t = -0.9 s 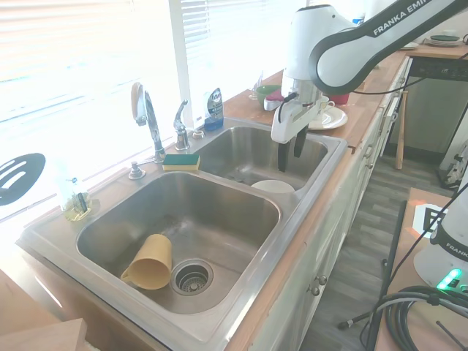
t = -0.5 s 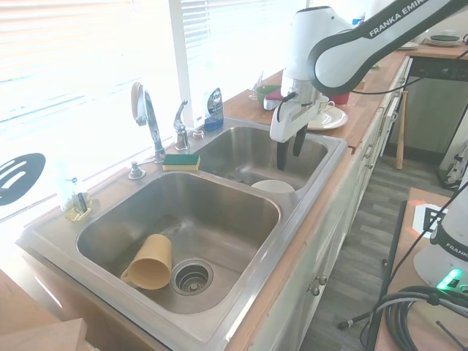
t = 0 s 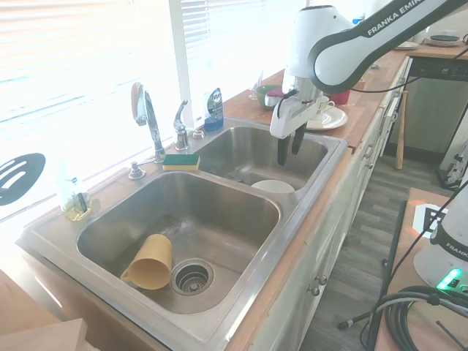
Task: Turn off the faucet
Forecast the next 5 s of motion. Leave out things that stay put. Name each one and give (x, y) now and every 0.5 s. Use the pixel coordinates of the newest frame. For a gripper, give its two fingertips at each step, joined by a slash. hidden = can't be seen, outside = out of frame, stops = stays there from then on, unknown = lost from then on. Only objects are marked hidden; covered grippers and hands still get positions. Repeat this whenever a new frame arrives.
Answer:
chrome faucet handle: (179, 117) (179, 117) (179, 117) (179, 117) (179, 117) (180, 118) (184, 120) (184, 121) stops
robot gripper: (282, 165)/(294, 154) (267, 152)/(274, 147) (237, 132)/(240, 131) (193, 109)/(195, 108) (177, 104)/(179, 102) (180, 109)/(182, 107) (183, 119)/(185, 117) (184, 123)/(186, 121) (182, 102)/(184, 99) (187, 106)/(189, 104) (197, 114)/(199, 111)

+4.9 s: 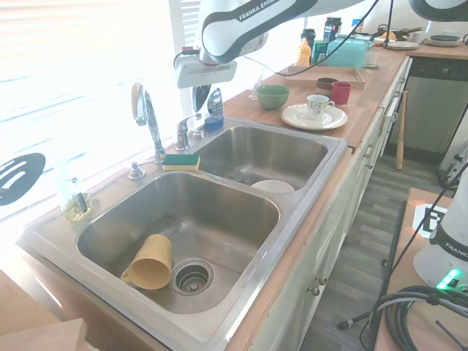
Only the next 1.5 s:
robot gripper: (197, 113)/(198, 110) (200, 118)/(202, 116) (226, 129)/(227, 127) (252, 141)/(253, 139)

